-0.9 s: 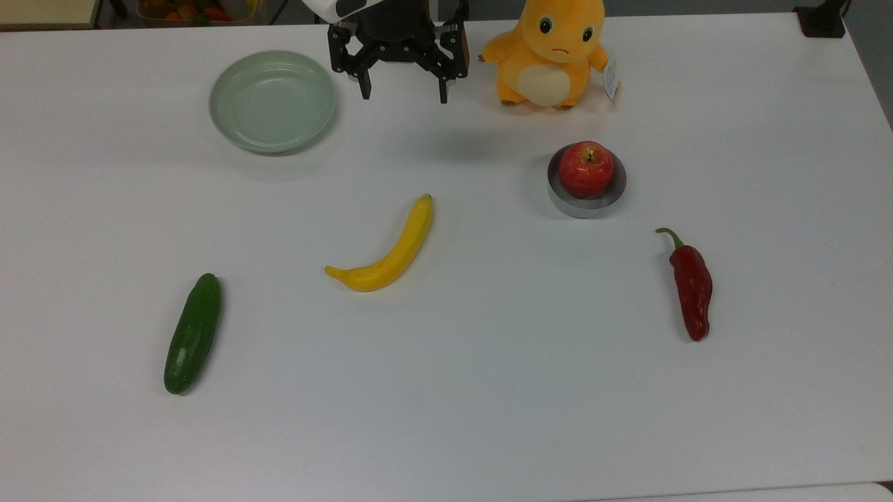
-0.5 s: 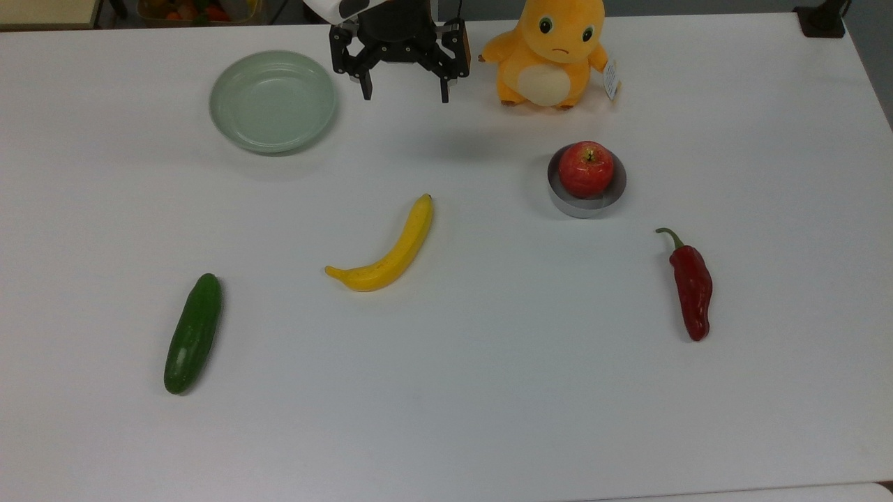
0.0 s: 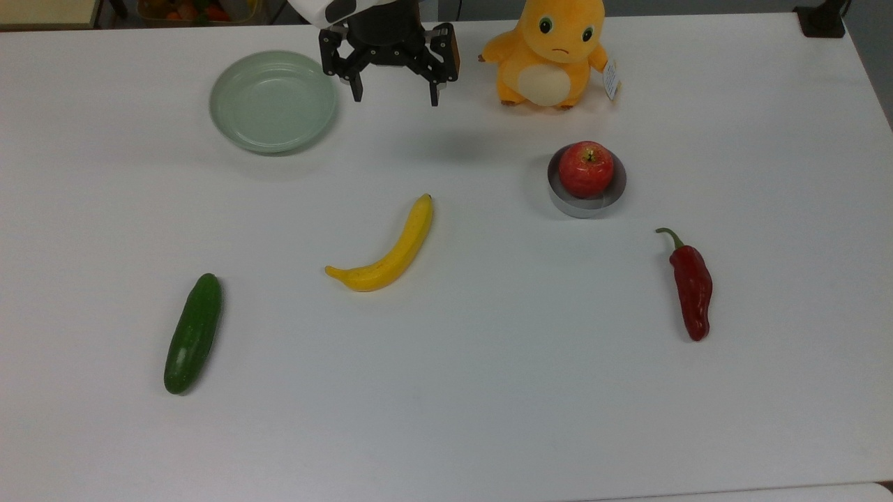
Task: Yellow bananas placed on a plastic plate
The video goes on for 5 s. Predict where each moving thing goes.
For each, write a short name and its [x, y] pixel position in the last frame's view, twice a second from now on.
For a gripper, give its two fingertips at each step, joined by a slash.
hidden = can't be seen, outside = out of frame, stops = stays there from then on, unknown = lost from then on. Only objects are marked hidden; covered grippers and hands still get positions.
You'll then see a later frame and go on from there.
yellow banana: [393, 258] [393, 258] [393, 258] [393, 258] [393, 258] [383, 253] [372, 255] [336, 235] [306, 175] [285, 122] [271, 101]
gripper: [361, 97]/[431, 100] [358, 141]/[418, 161] [358, 194]/[409, 223] [364, 214]/[412, 244] [371, 223]/[419, 253] [393, 239]/[409, 248] [389, 241]/[404, 250] [349, 227]/[365, 236] [320, 160]/[337, 168] [297, 97]/[315, 103] [284, 77]/[301, 82]

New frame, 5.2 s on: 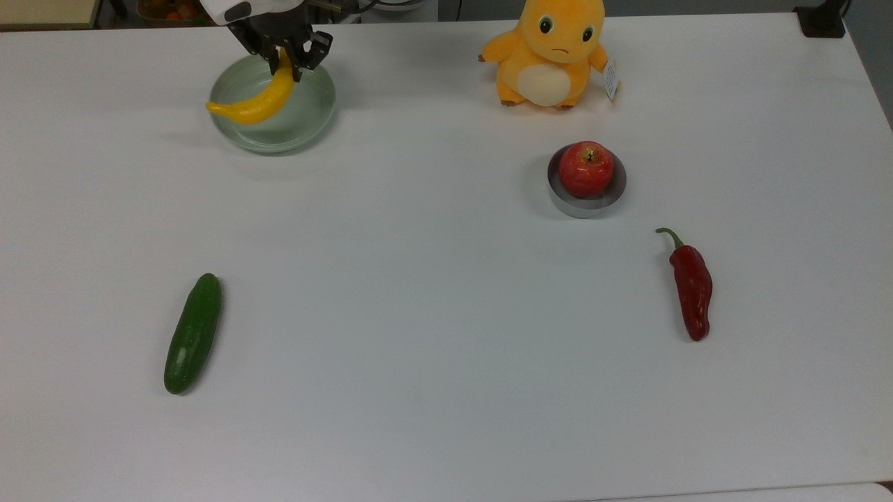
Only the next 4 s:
yellow banana: [265, 98] [279, 116] stops
gripper: [278, 72]/[297, 78] [259, 55]/[316, 70] [245, 54]/[310, 72] [355, 101]/[425, 106] [417, 114]/[485, 113] [379, 95]/[449, 99] [365, 92]/[435, 97] [353, 86]/[425, 90] [353, 75]/[424, 83]

